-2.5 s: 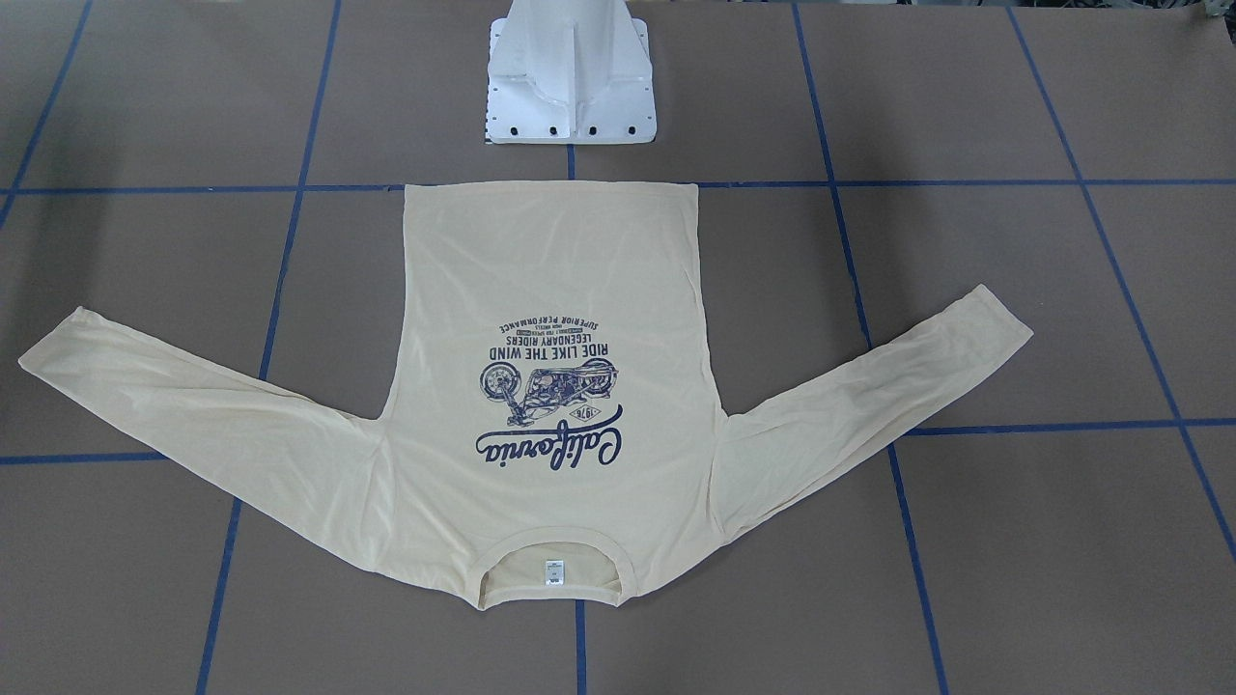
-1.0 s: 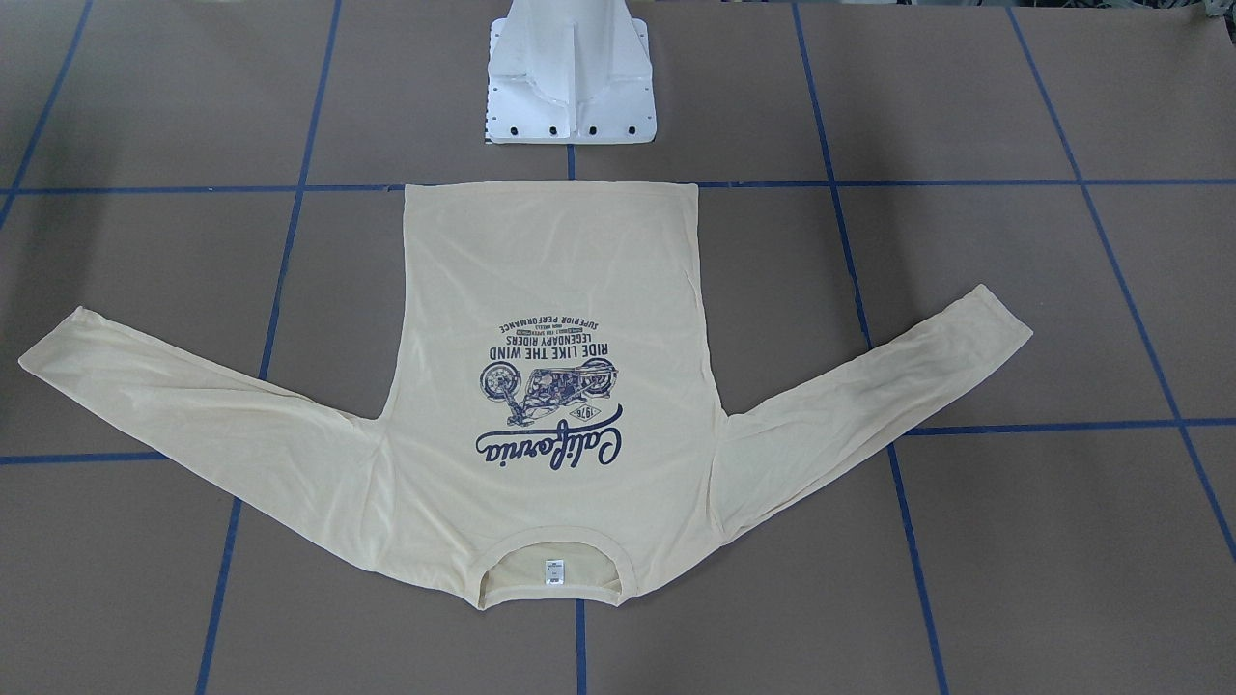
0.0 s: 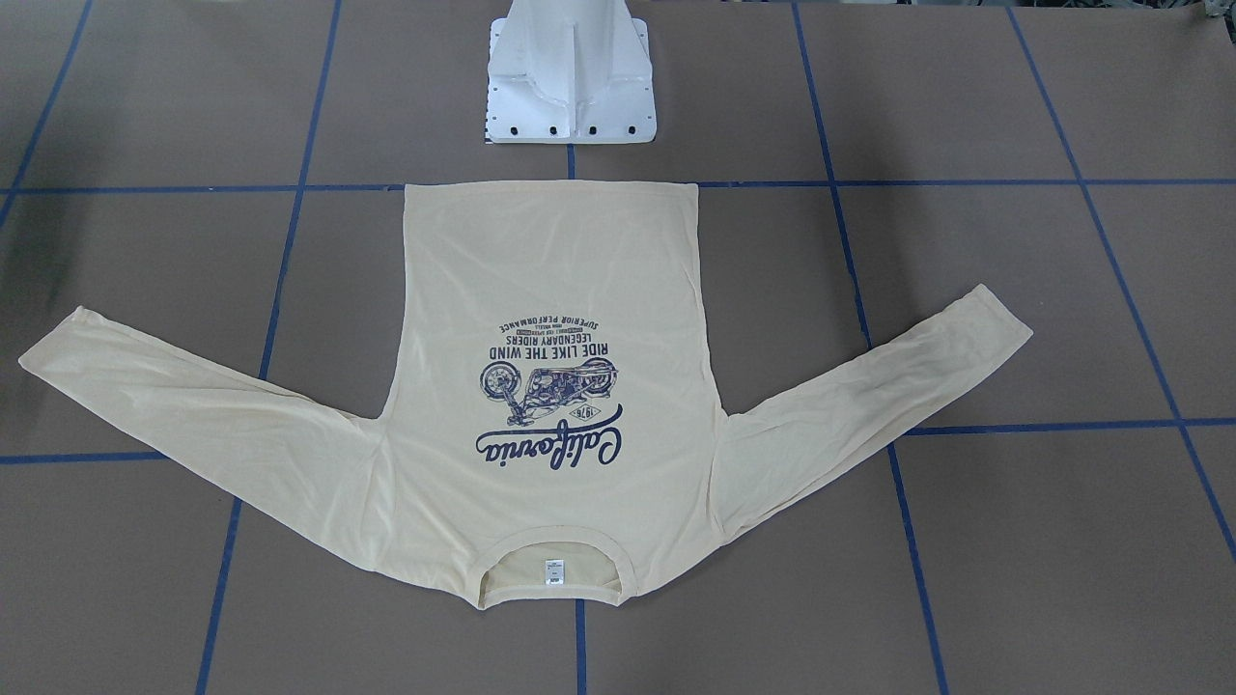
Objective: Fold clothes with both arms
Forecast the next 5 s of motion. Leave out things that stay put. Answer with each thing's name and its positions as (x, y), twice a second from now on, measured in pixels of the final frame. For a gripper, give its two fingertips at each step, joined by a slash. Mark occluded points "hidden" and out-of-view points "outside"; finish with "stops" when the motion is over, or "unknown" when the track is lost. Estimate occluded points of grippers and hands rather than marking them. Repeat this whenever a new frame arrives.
cream long-sleeve shirt: (539, 400) (539, 400) (539, 400) (539, 400) (540, 400) (547, 401) (559, 402) (575, 403) (596, 400) stops
robot's left gripper: outside outside outside outside outside outside outside outside outside outside outside/(1184, 286)
robot's right gripper: outside (50, 347)/outside (53, 357)/outside (46, 362)/(19, 363) (39, 361)/(38, 361) (85, 365)/(85, 366) (282, 407)/(282, 407) (499, 457)/(499, 457) (652, 464)/(651, 464) (717, 459)/(716, 459) (759, 446)/(756, 446)

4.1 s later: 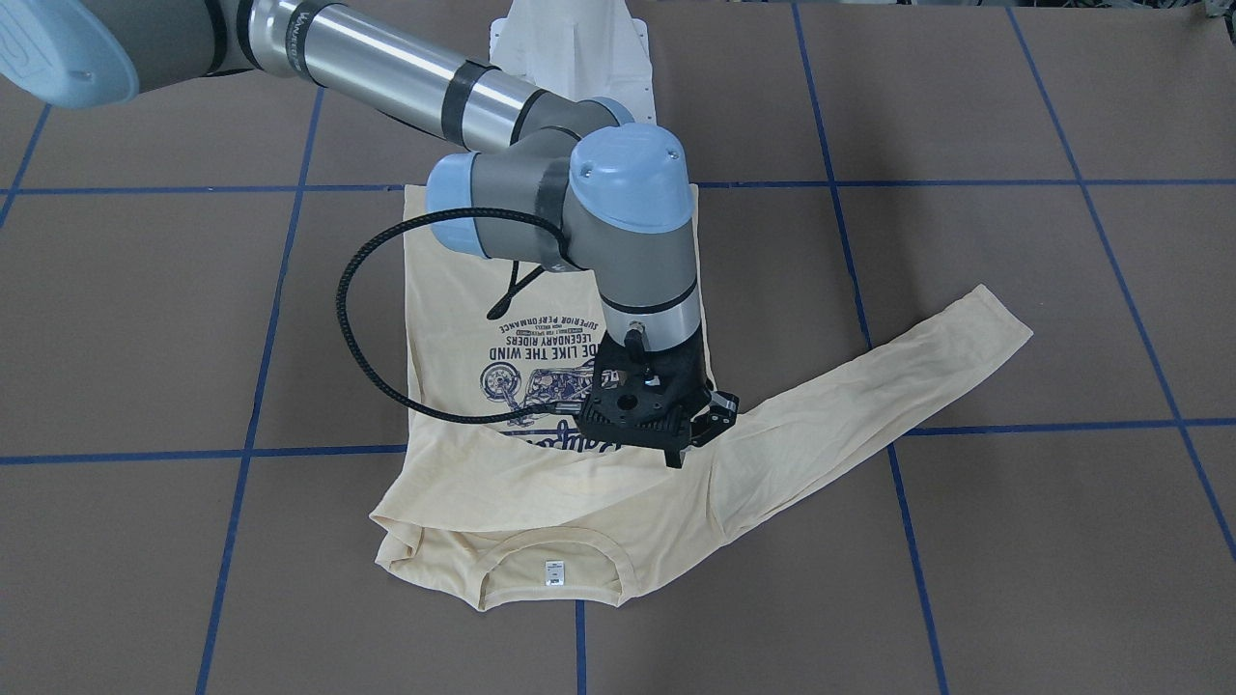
robot's left gripper: outside outside outside/(1170, 297) (1149, 349)/(1081, 328) (1102, 335)/(1042, 320) (1055, 328)/(1002, 313) (1037, 328)/(1004, 319) (1038, 332)/(1004, 323) (1030, 334)/(1006, 328) (1005, 326)/(1004, 326) (956, 307)/(955, 307)
robot's right gripper: (674, 461)/(673, 461) (729, 455)/(729, 455) (769, 444)/(757, 443) (814, 436)/(739, 430) (726, 454)/(647, 444) (637, 452)/(563, 442) (623, 448)/(550, 439) (622, 448)/(549, 439) (623, 447)/(550, 439) (606, 447)/(535, 438) (449, 456)/(383, 445)

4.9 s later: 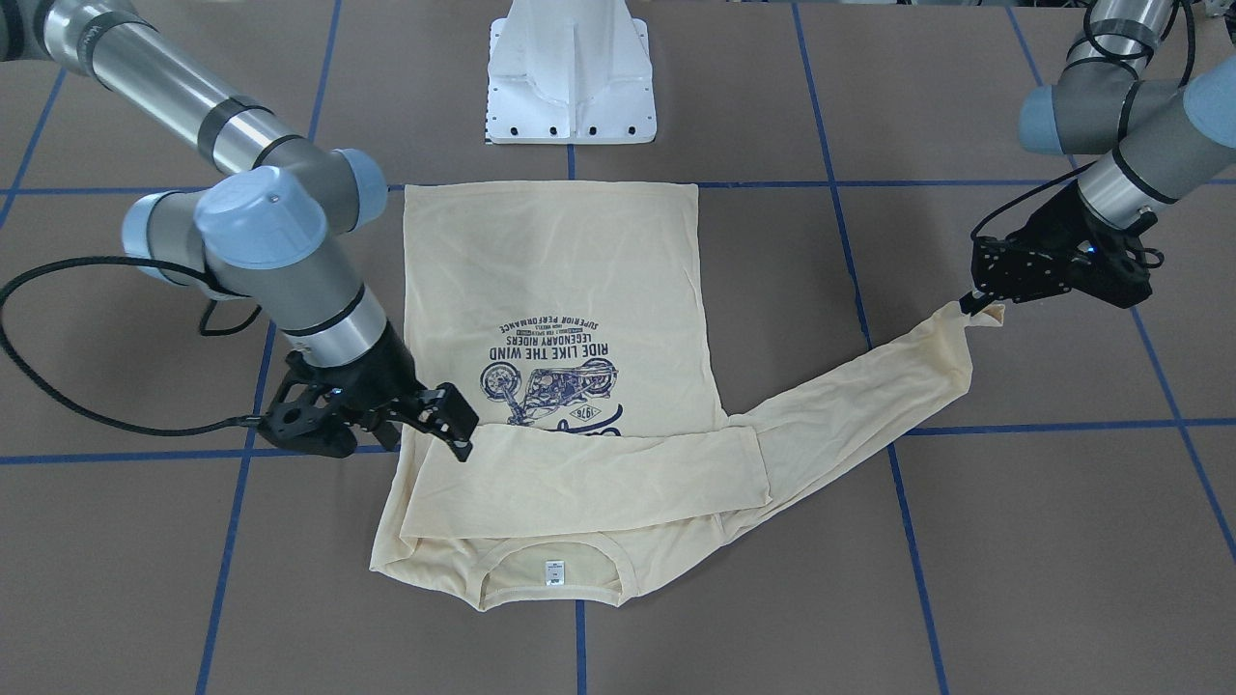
cream long-sleeve shirt: (597, 398) (585, 400) (573, 402) (569, 401) stops
robot's left gripper: (964, 310)/(964, 309) (822, 283)/(822, 283) (666, 318)/(666, 318) (539, 373)/(538, 373) (461, 389)/(461, 389) (424, 387)/(423, 387) (401, 373)/(390, 373) (432, 349)/(379, 349) (605, 319)/(555, 309) (715, 308)/(667, 296) (744, 296)/(695, 286)
robot's right gripper: (471, 453)/(404, 443) (282, 467)/(216, 457) (171, 467)/(103, 456) (129, 465)/(59, 453) (124, 467)/(54, 455) (124, 468)/(54, 456) (126, 468)/(57, 456) (189, 447)/(126, 432) (380, 343)/(331, 326) (470, 240)/(429, 219) (454, 213)/(416, 188)

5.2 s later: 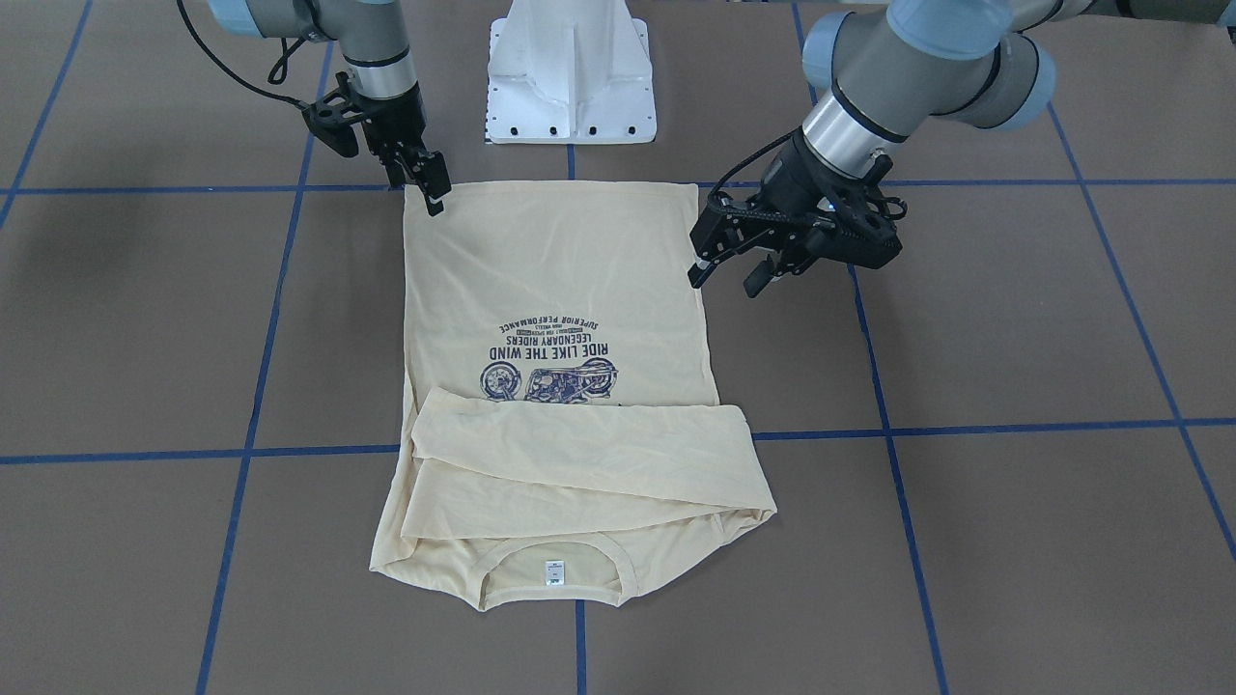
robot's left gripper: (745, 294)/(693, 284) (745, 293)/(693, 284) (745, 293)/(693, 283) (745, 293)/(693, 283) (725, 280)/(677, 274) (716, 216)/(676, 218) (722, 183)/(687, 191) (716, 193)/(688, 201) (710, 195)/(685, 202) (707, 192)/(684, 198) (702, 186)/(682, 191)
robot's right gripper: (436, 213)/(401, 187) (433, 210)/(400, 182) (432, 205)/(402, 181) (420, 202)/(411, 194) (419, 192)/(418, 191) (419, 184)/(418, 183) stops

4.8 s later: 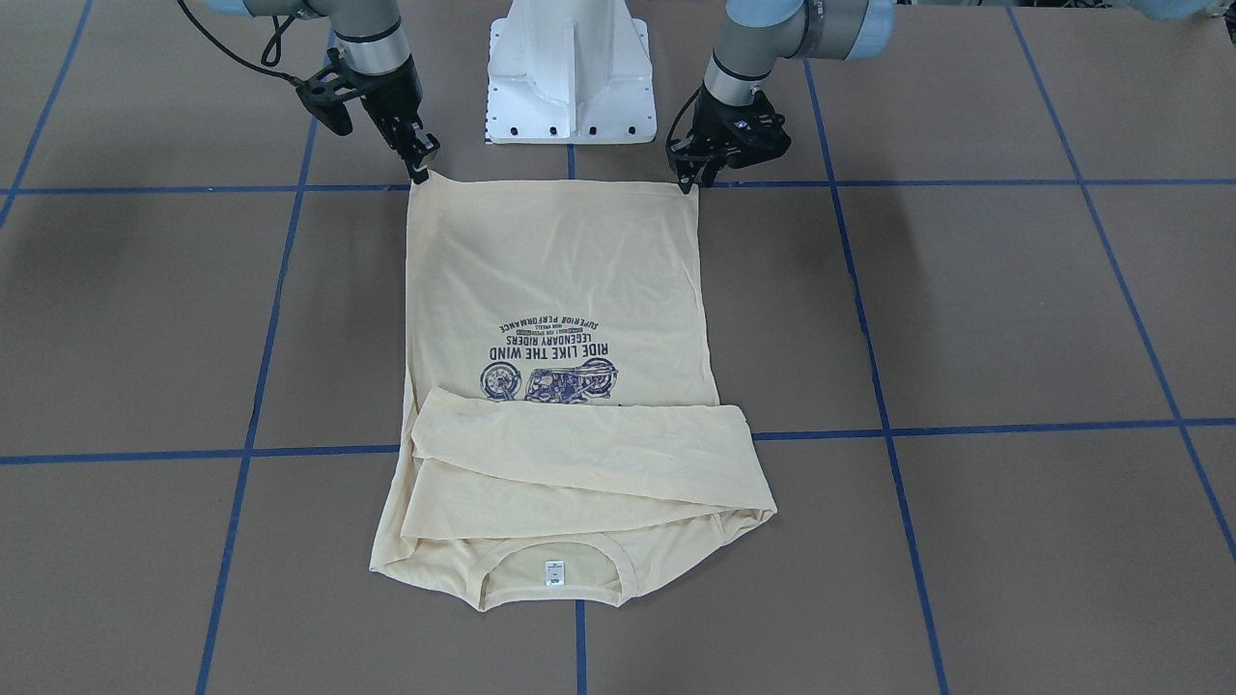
cream long-sleeve shirt: (562, 398) (562, 396) (562, 395) (560, 381) (557, 363) (560, 378) (563, 408) (565, 438) (564, 445) stops
robot's left gripper: (704, 187)/(682, 194) (693, 186)/(688, 188) (687, 179)/(687, 179) (679, 139)/(679, 139) (680, 103)/(680, 103) (696, 212)/(696, 212) (732, 325)/(731, 325) (738, 406)/(738, 407) (742, 462)/(741, 462) (761, 493)/(761, 493) (776, 499)/(761, 502)
robot's right gripper: (421, 181)/(421, 181) (422, 180)/(421, 179) (421, 179)/(421, 178) (411, 159)/(411, 159) (399, 134)/(399, 133) (399, 235)/(398, 234) (377, 365)/(376, 365) (375, 462)/(374, 462) (372, 520)/(371, 519) (372, 534)/(371, 533) (381, 540)/(370, 533)

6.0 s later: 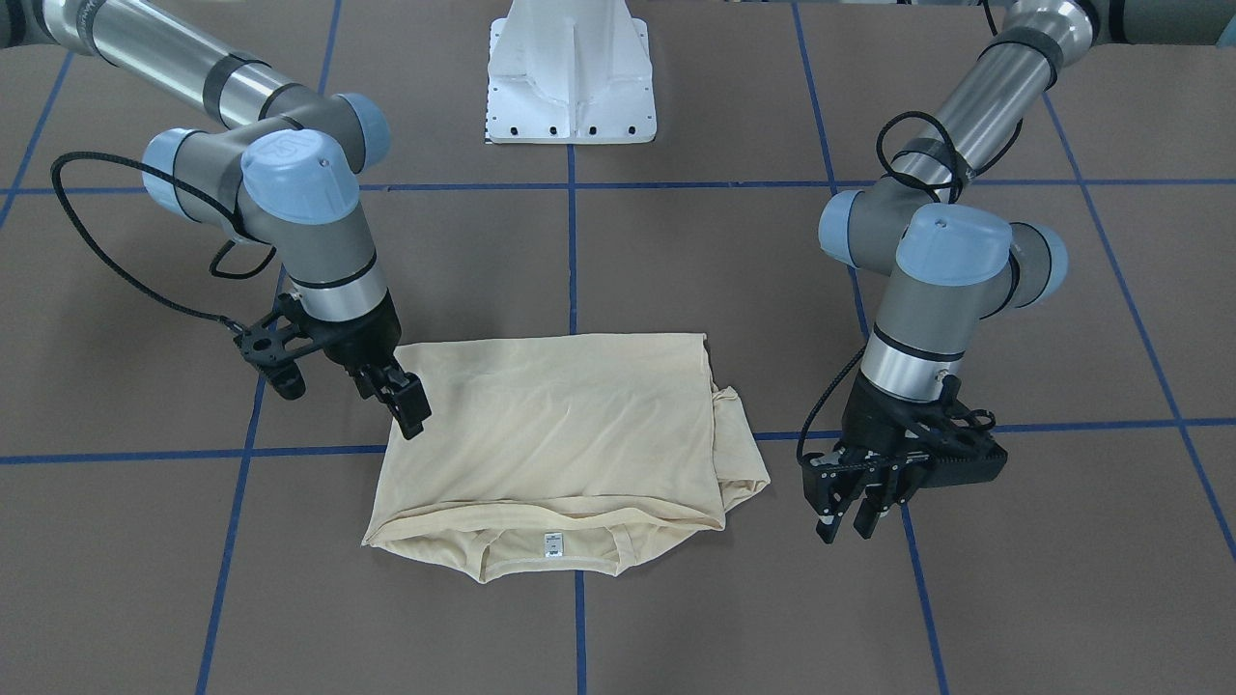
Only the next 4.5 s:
cream long-sleeve shirt: (558, 452) (558, 452) (558, 452) (546, 437) (532, 418) (517, 400) (476, 308) (462, 272) stops
robot's left gripper: (859, 534)/(824, 538) (875, 533)/(839, 537) (878, 532)/(843, 537) (884, 532)/(849, 536) (887, 529)/(853, 534) (847, 506)/(812, 507) (708, 341)/(676, 338) (651, 245)/(618, 248) (639, 232)/(608, 237) (636, 245)/(608, 249)
robot's right gripper: (413, 434)/(373, 396) (409, 384)/(380, 347) (413, 368)/(386, 333) (413, 362)/(397, 341) (401, 356)/(401, 355) (385, 278)/(384, 277) (406, 140)/(405, 140) (418, 102)/(393, 81) (416, 195)/(383, 162) (417, 243)/(384, 208)

